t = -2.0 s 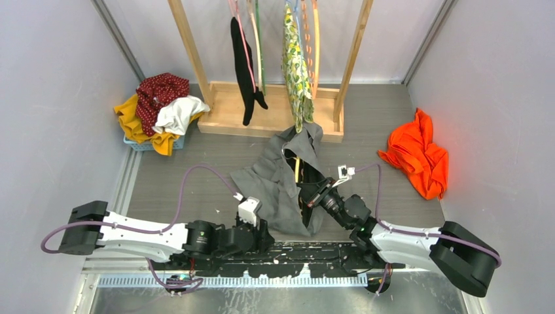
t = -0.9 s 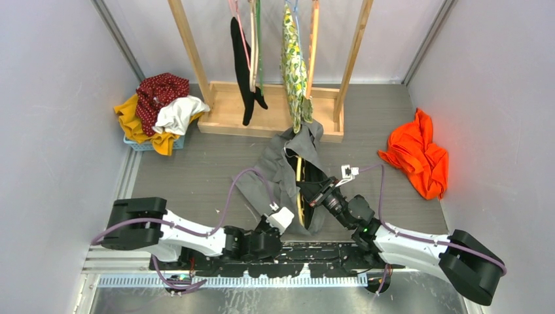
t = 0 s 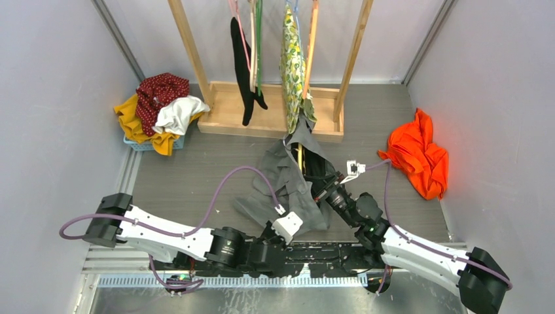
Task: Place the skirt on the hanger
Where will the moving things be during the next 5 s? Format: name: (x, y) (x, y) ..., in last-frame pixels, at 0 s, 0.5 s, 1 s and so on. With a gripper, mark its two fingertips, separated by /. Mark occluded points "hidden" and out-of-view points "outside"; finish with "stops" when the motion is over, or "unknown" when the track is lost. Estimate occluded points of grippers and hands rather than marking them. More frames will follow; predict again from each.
gray pleated skirt: (290, 184) (290, 183) (290, 182) (290, 182) (288, 183) (284, 187) (280, 191) (271, 180) (260, 164) (324, 151) (270, 162)
yellow hanger: (300, 168) (298, 167) (297, 165) (297, 171) (298, 181) (295, 185) (288, 193) (292, 194) (299, 191) hidden hidden
robot's left gripper: (289, 238)/(289, 239) (292, 239)/(292, 239) (296, 246)/(297, 246) (300, 235)/(301, 236) (290, 217)/(291, 217) (266, 207)/(270, 209) (223, 174)/(242, 175) (224, 167)/(241, 168) (175, 155)/(189, 155) (183, 152)/(199, 153) (192, 152)/(205, 153)
robot's right gripper: (298, 174)/(299, 174) (295, 173)/(296, 173) (295, 167)/(296, 167) (293, 170)/(294, 170) (295, 181)/(296, 181) (293, 186)/(294, 186) (287, 200)/(288, 199) (286, 209)/(285, 208) (299, 205)/(298, 202) (335, 213)/(332, 208) (282, 205)/(280, 203)

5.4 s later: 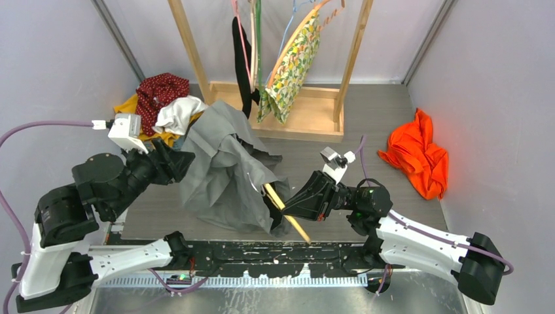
gray pleated skirt: (230, 171) (240, 173) (239, 178) (238, 182) (237, 181) (236, 178) (238, 177) (240, 177) (244, 174) stops
yellow hanger: (271, 196) (275, 198) (269, 200) (264, 201) (264, 201) (263, 201) (261, 198) (259, 196) (257, 195) (254, 193) (247, 195)
robot's left gripper: (180, 152)/(197, 153) (213, 141)/(244, 145) (204, 142)/(232, 141) (219, 148)/(249, 146) (211, 150)/(240, 146) (234, 145)/(241, 144) (235, 147)/(243, 146) (235, 159)/(244, 157) (245, 162)/(252, 161) (260, 160)/(261, 160) (248, 173)/(250, 173)
robot's right gripper: (281, 209)/(280, 207) (280, 211)/(279, 209) (276, 212)/(274, 210) (270, 213)/(269, 211) (272, 214)/(271, 212) (270, 215)/(269, 213) (269, 215)/(268, 213) (262, 205)/(262, 203) (256, 208)/(256, 207) (255, 209)/(255, 207) (268, 196)/(269, 190)

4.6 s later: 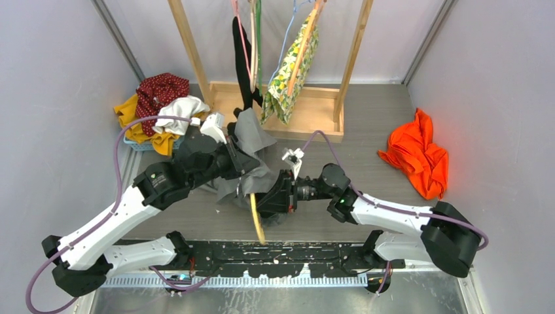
yellow hanger: (253, 193) (245, 195) (240, 196) (239, 195) (240, 193) (241, 192) (244, 191) (248, 186) (250, 180) (245, 181) (245, 184)
robot's left gripper: (256, 163)/(258, 163) (245, 172)/(246, 172) (242, 165)/(243, 165) (242, 161)/(244, 161) (241, 160)/(242, 160) (241, 160)/(242, 160) (245, 158)/(247, 158) (245, 149)/(246, 148) (246, 142)/(247, 142) stops
robot's right gripper: (257, 206)/(256, 203) (270, 196)/(273, 191) (273, 213)/(279, 208) (273, 201)/(280, 197) (274, 201)/(281, 197) (271, 203)/(278, 199) (266, 195)/(267, 195) (271, 208)/(271, 208) (276, 215)/(276, 215) (277, 221)/(277, 221) (268, 236)/(268, 236)

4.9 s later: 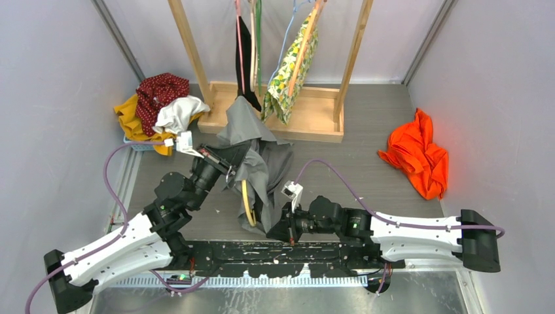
gray pleated skirt: (254, 163) (250, 166) (241, 169) (235, 168) (233, 164) (240, 168) (248, 179) (247, 181) (246, 185) (247, 189) (248, 192)
yellow hanger: (245, 183) (240, 186) (235, 186) (233, 184) (233, 178) (239, 185) (244, 196) (246, 199) (249, 209) (255, 216) (261, 222)
robot's left gripper: (246, 140)/(247, 140) (234, 154)/(234, 154) (225, 162)/(226, 161) (228, 142)/(230, 142) (233, 134)/(234, 134) (246, 142)/(248, 141) (260, 154)/(262, 154) (262, 158)/(264, 158) (268, 169)/(270, 169) (281, 183)/(283, 183) (280, 189)/(283, 189)
robot's right gripper: (267, 236)/(267, 236) (275, 238)/(275, 238) (280, 238)/(284, 234) (259, 252)/(263, 244) (247, 242)/(253, 231) (243, 192)/(255, 181) (248, 185)/(257, 179) (252, 189)/(261, 187) (258, 196)/(266, 193) (284, 197)/(296, 195) (299, 178)/(310, 185)

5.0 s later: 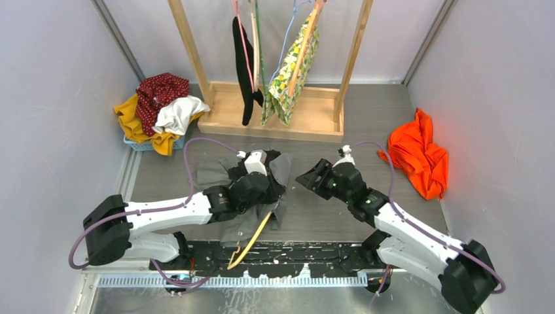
gray pleated skirt: (248, 193) (252, 195) (255, 198) (257, 196) (258, 194) (261, 198) stops
yellow hanger: (261, 222) (265, 228) (269, 234) (276, 230) (280, 227) (282, 232) (284, 234) (289, 235) (292, 236) (292, 235) (290, 231)
robot's left gripper: (281, 188)/(283, 188) (286, 189)/(291, 188) (275, 195)/(276, 195) (265, 220)/(265, 220) (290, 216)/(290, 216) (291, 216)/(291, 216) (259, 219)/(260, 219) (245, 235)/(253, 238) (247, 248)/(266, 264) (247, 239)/(265, 252) (254, 244)/(255, 244)
robot's right gripper: (297, 179)/(308, 186) (289, 182)/(298, 189) (297, 201)/(307, 206) (290, 206)/(302, 210) (285, 203)/(293, 206) (287, 203)/(289, 205) (295, 208)/(298, 209) (300, 210)/(303, 211) (299, 210)/(302, 211) (299, 211)/(301, 212) (297, 206)/(299, 207)

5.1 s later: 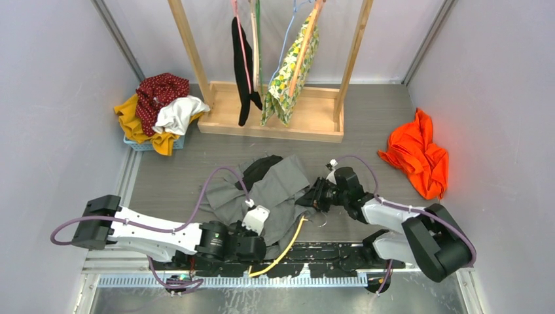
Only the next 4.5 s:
gray pleated skirt: (262, 200) (263, 197) (264, 195) (264, 194) (270, 182) (277, 170) stops
yellow hanger: (289, 228) (293, 222) (295, 219) (294, 218) (296, 205) (298, 192) stops
robot's left gripper: (253, 244)/(254, 244) (250, 245)/(251, 245) (252, 246)/(252, 246) (251, 247)/(251, 247) (249, 248)/(250, 249) (237, 253)/(240, 254) (219, 228)/(242, 229) (235, 225)/(250, 220) (247, 227)/(252, 225) (241, 223)/(254, 219)
robot's right gripper: (296, 202)/(299, 204) (301, 193)/(303, 195) (304, 194)/(306, 197) (304, 193)/(306, 196) (308, 192)/(309, 195) (314, 176)/(316, 178) (313, 180)/(315, 182) stops

